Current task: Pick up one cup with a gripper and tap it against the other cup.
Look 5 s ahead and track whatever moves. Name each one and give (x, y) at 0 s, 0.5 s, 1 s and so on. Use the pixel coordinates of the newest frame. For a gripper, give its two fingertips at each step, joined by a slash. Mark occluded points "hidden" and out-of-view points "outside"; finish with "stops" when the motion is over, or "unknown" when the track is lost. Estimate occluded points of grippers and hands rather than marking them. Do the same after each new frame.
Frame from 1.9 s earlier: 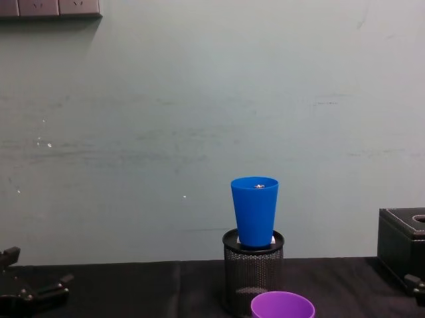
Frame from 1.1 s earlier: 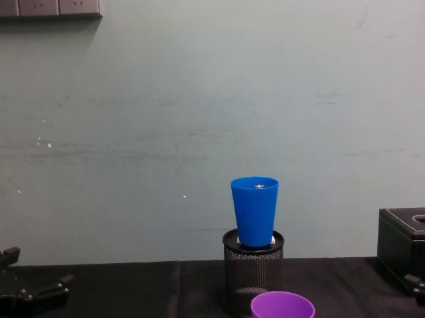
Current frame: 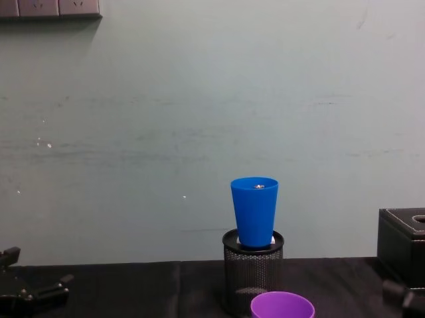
purple plastic cup: (282, 315) (282, 315) (282, 315) (280, 315) (279, 315) (279, 315) (279, 315) (277, 311) (273, 265) (271, 224) (272, 215)
robot's right gripper: (385, 292)/outside outside/(354, 307) outside/(317, 303) outside/(302, 297) outside/(290, 300) outside/(285, 299) outside/(283, 301) outside/(280, 300) (242, 247)/(274, 231) (240, 195)/(273, 183) (241, 193)/(273, 181)

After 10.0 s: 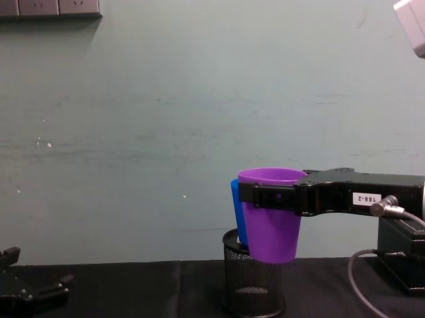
purple plastic cup: (272, 215) (272, 215) (272, 215) (272, 215) (272, 215) (272, 215) (272, 215) (268, 214) (264, 218) (265, 216) (267, 205)
robot's right gripper: (241, 192)/(273, 180) (241, 192)/(273, 181) (241, 192)/(273, 180) (241, 192)/(273, 180) (241, 192)/(273, 181) (241, 192)/(273, 180) (241, 192)/(273, 180) (237, 189)/(269, 179) (236, 198)/(267, 191) (238, 197)/(269, 187) (242, 187)/(273, 179)

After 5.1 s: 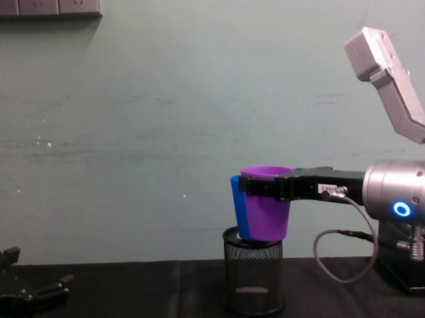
purple plastic cup: (267, 203) (263, 198) stops
robot's right gripper: (242, 184)/(273, 177) (238, 178)/(269, 172) (238, 172)/(268, 167) (238, 177)/(268, 172) stops

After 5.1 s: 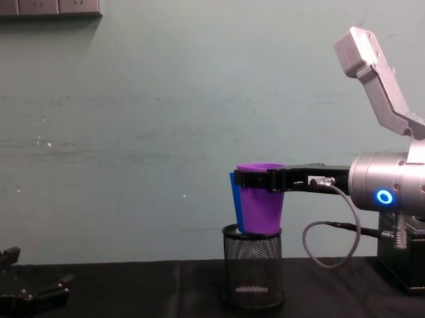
purple plastic cup: (262, 198) (262, 198) (262, 198) (261, 198) (259, 197) (257, 209) (278, 273) (297, 312) (293, 316) stops
blue plastic cup: (253, 201) (253, 201) (253, 201) (253, 202) (253, 203) hidden (255, 211) stops
robot's right gripper: (237, 178)/(268, 173) (237, 178)/(268, 173) (237, 178)/(268, 173) (237, 178)/(268, 173) (237, 178)/(268, 173) (231, 186)/(263, 180) (246, 250)/(281, 236) (265, 311)/(301, 290) outside/(297, 316) outside outside/(303, 305)

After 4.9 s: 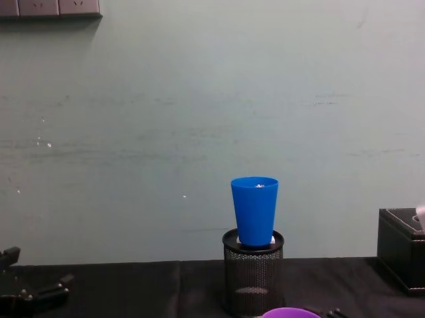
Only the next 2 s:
robot's right gripper: outside/(304, 316) (279, 263)/(330, 242) (362, 272)/(421, 265) (371, 290)/outside (370, 289)/outside

